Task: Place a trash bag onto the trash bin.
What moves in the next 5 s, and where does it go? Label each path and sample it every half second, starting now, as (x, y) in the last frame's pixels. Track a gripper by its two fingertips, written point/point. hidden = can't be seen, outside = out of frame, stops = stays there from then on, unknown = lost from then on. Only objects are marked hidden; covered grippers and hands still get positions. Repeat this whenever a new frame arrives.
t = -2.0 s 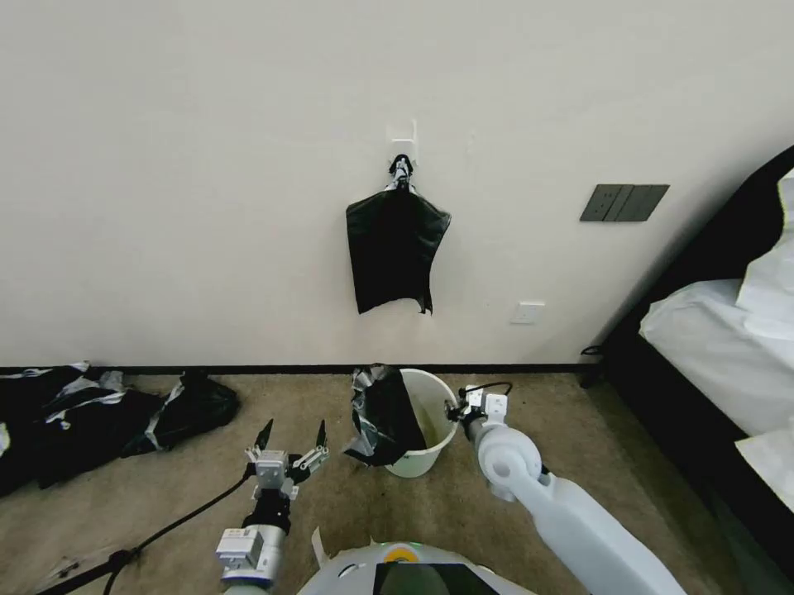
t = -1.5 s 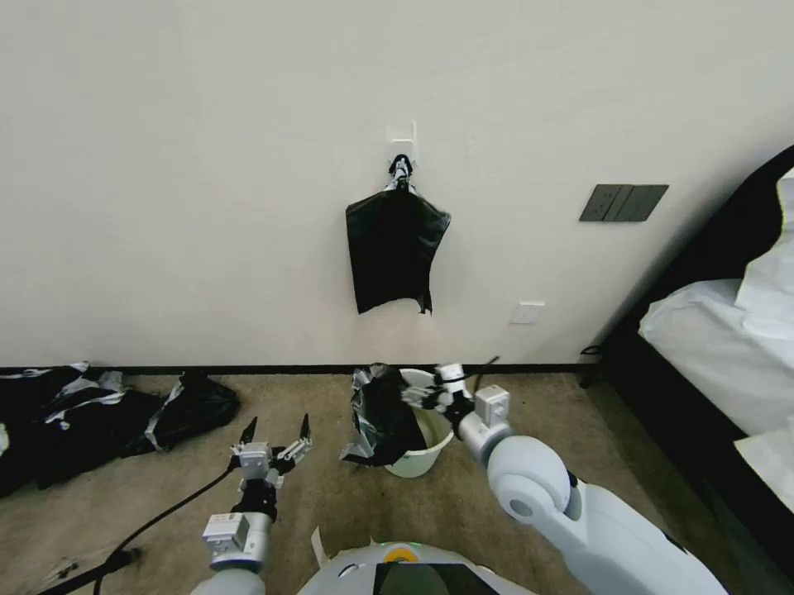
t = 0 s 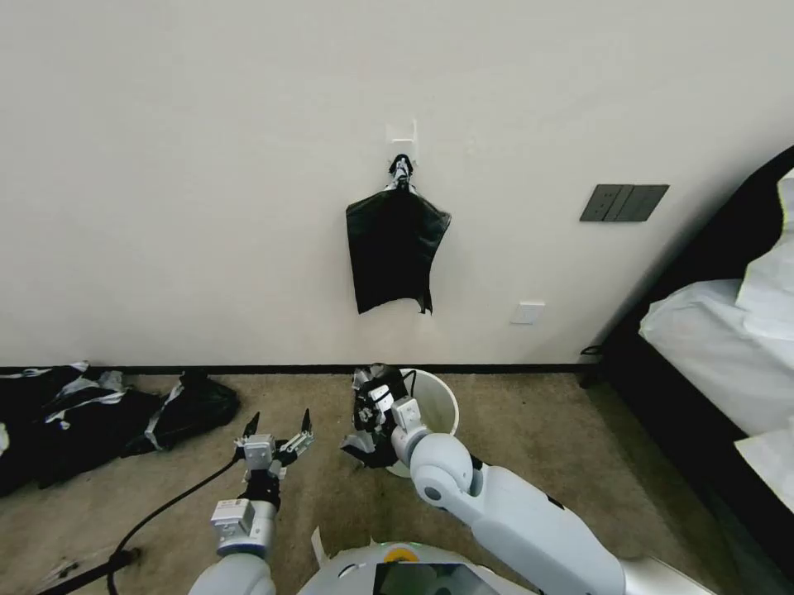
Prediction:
black trash bag: (380, 418) (381, 419) (384, 421) (386, 423) (389, 422) (390, 420) (387, 411) (384, 402) stops
pale green trash bin: (412, 421) (412, 421) (412, 421) (412, 421) (412, 421) (411, 420) (404, 416) (397, 411) (387, 405) (377, 402) (375, 402)
robot's left gripper: (259, 414)/(307, 410) (290, 406)/(335, 406) (323, 404)/(361, 405) (343, 403)/(378, 402) (359, 408)/(389, 401) (367, 408)/(386, 403) (375, 410)/(376, 409) (366, 407)/(367, 407) (344, 400)/(345, 400) (333, 398)/(334, 398) (332, 396)/(332, 396)
robot's right gripper: (368, 398)/(357, 403) (373, 398)/(373, 398) (382, 395)/(382, 395) (391, 393)/(391, 393) (396, 395)/(395, 395) (398, 394)/(398, 394) (400, 395)/(400, 395) (403, 388)/(403, 388) (445, 372)/(445, 372) (461, 380)/(460, 380) (452, 381)/(439, 386)

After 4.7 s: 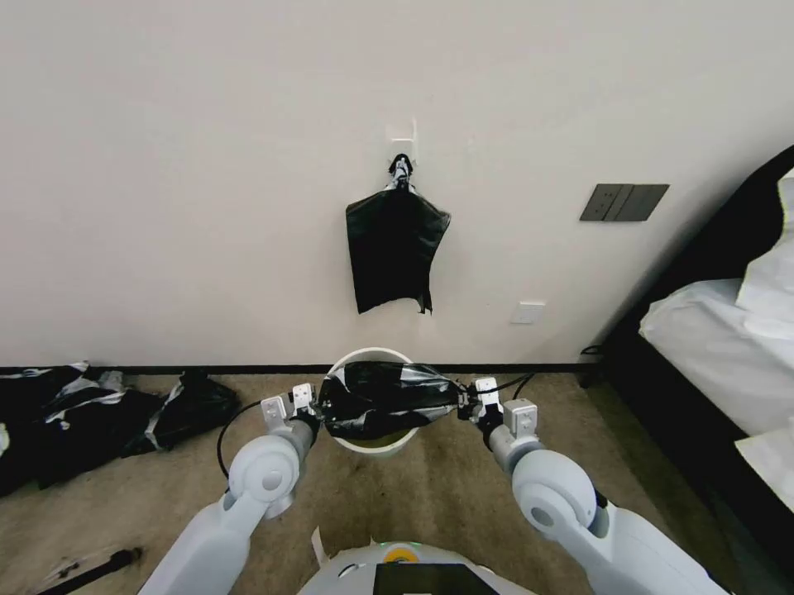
black trash bag: (383, 398) (385, 401) (386, 404) (386, 407) (386, 411) (389, 416) (391, 418) (396, 413) (400, 406) stops
pale green trash bin: (373, 402) (376, 403) (378, 405) (381, 407) (385, 411) (388, 416) (389, 417) (390, 420) (399, 430) stops
robot's left gripper: (332, 398)/(333, 398) (329, 395)/(330, 395) (332, 394)/(332, 393) (338, 396)/(338, 396) (341, 400)/(341, 400) (344, 402)/(344, 402) (345, 403)/(345, 403) (344, 398)/(345, 398) (353, 397)/(353, 397) (357, 387)/(357, 387) (360, 383)/(360, 383)
robot's right gripper: (457, 383)/(456, 383) (459, 369)/(437, 381) (439, 352)/(409, 391) (425, 353)/(410, 395) (400, 370)/(399, 412) (403, 389)/(407, 407) (402, 399)/(402, 402) (397, 350)/(396, 350) (411, 342)/(411, 342) (431, 359)/(431, 359) (436, 365)/(434, 369)

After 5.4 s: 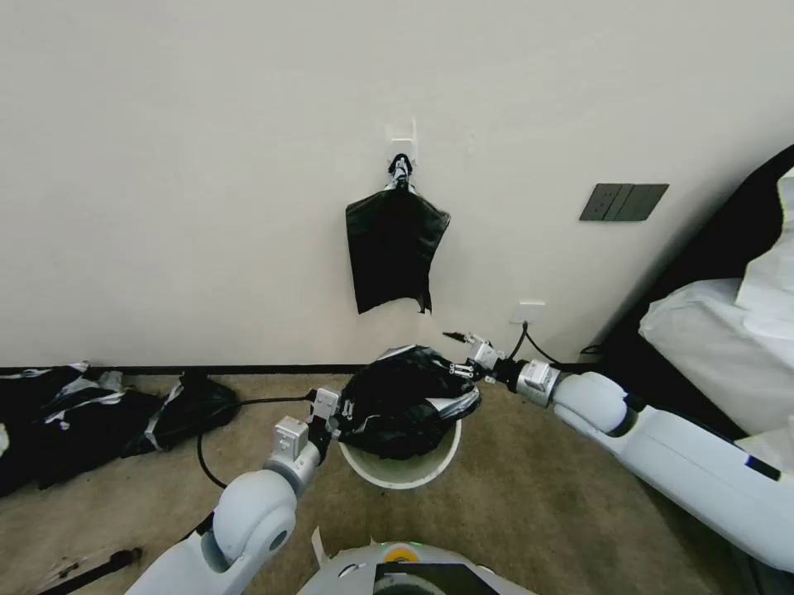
black trash bag: (402, 403) (387, 392) (383, 390) (383, 386) (385, 382) (385, 382) (385, 384) (377, 377) (370, 377) (383, 393) (388, 403)
pale green trash bin: (399, 424) (387, 409) (386, 403) (385, 398) (384, 395) (383, 392) (382, 390) (375, 380) (368, 379) (382, 394) (387, 404)
robot's left gripper: (356, 385)/(356, 385) (344, 383)/(344, 383) (340, 381)/(341, 381) (341, 380)/(341, 380) (339, 377)/(339, 377) (335, 369)/(336, 369) (337, 373)/(337, 373) (332, 375)/(332, 375) (325, 373)/(325, 373) (338, 378)/(339, 378) (344, 381)/(344, 381)
robot's right gripper: (445, 333)/(434, 355) (462, 311)/(430, 341) (466, 359)/(427, 364) (452, 366)/(435, 367) (447, 367)/(447, 367) (459, 383)/(459, 383) (439, 414)/(439, 414) (434, 406)/(427, 405) (483, 364)/(451, 368) (419, 388)/(388, 420) (413, 399)/(389, 423)

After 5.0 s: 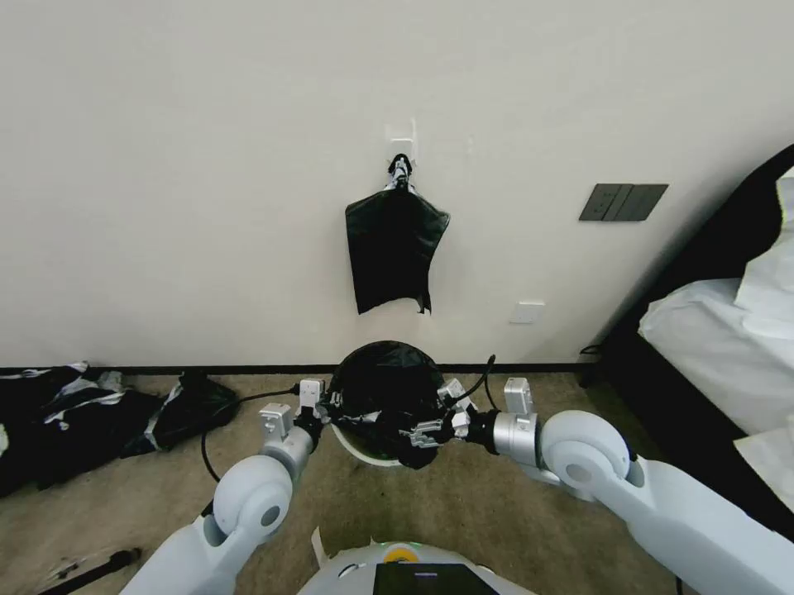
black trash bag: (388, 403) (390, 403) (390, 393) (390, 382) (390, 378) (388, 376) (387, 376) (382, 375) (376, 376) (375, 384) (381, 395)
pale green trash bin: (387, 404) (388, 404) (388, 393) (388, 381) (388, 377) (387, 376) (387, 376) (382, 375) (376, 376) (375, 385) (381, 397)
robot's right gripper: (413, 399)/(389, 423) (403, 418)/(394, 428) (397, 421)/(397, 421) (389, 426)/(389, 426) (381, 443)/(381, 443) (386, 432)/(386, 432) (392, 430)/(392, 430) (395, 432)/(394, 433) (406, 435)/(386, 445) (407, 418)/(386, 431) (416, 406)/(415, 407)

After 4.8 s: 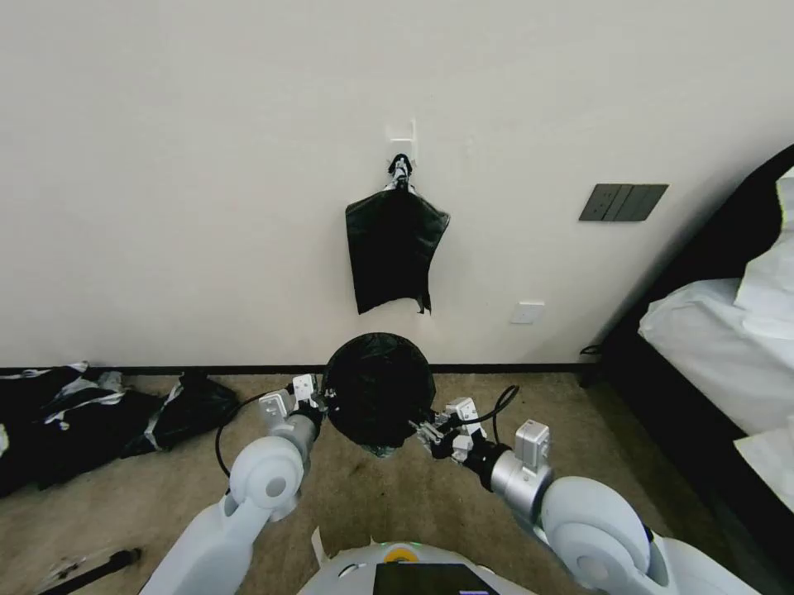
black trash bag: (378, 392) (386, 401) (393, 410) (394, 409) (396, 408) (397, 409) (398, 410) (398, 411) (398, 411) (398, 411) (398, 419)
pale green trash bin: (378, 393) (386, 402) (393, 412) (394, 410) (396, 409) (397, 410) (398, 410) (398, 411) (398, 411) (398, 412) (398, 421)
robot's left gripper: (335, 384)/(335, 384) (347, 395)/(348, 395) (351, 395)/(351, 395) (350, 392)/(350, 392) (351, 391)/(351, 391) (351, 391)/(351, 391) (351, 392)/(351, 392) (352, 392)/(352, 392) (351, 391)/(351, 391) (352, 395)/(352, 395) (355, 411)/(356, 411)
robot's right gripper: (413, 407)/(403, 412) (409, 400)/(409, 400) (390, 401)/(390, 401) (385, 404)/(385, 404) (382, 406)/(382, 407) (380, 410)/(380, 410) (381, 410)/(381, 411) (380, 411)/(380, 411) (380, 409)/(380, 409) (393, 403)/(377, 409) (428, 377)/(391, 392)

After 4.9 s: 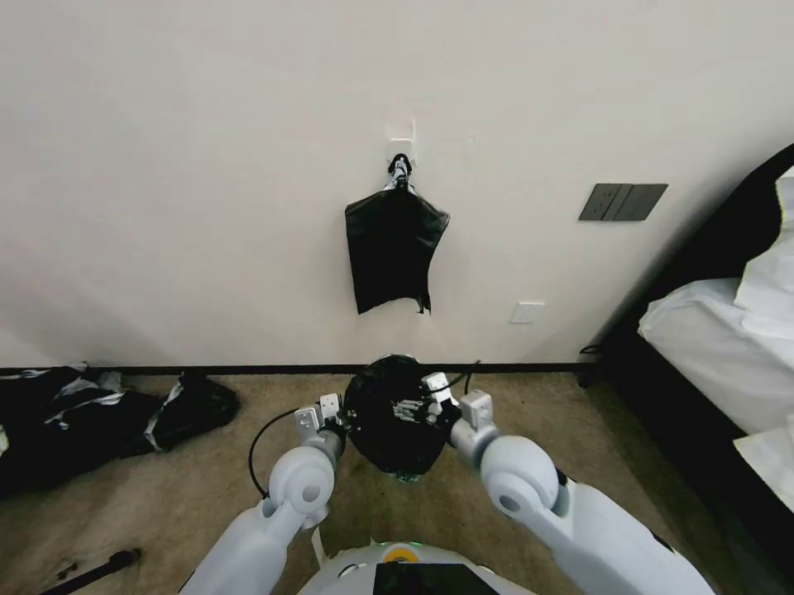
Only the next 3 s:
black trash bag: (397, 416) (400, 428) (403, 440) (407, 442) stops
pale green trash bin: (397, 419) (400, 431) (403, 443) (407, 444) stops
robot's left gripper: (354, 407)/(355, 407) (362, 427)/(362, 427) (361, 434)/(362, 434) (352, 416)/(372, 411) (304, 383)/(343, 380) (261, 378)/(313, 381) (254, 388)/(307, 389)
robot's right gripper: (424, 377)/(389, 392) (440, 373)/(401, 384) (443, 376)/(404, 386) (447, 373)/(408, 382) (491, 352)/(449, 357) (529, 377)/(479, 381) (529, 384)/(478, 388)

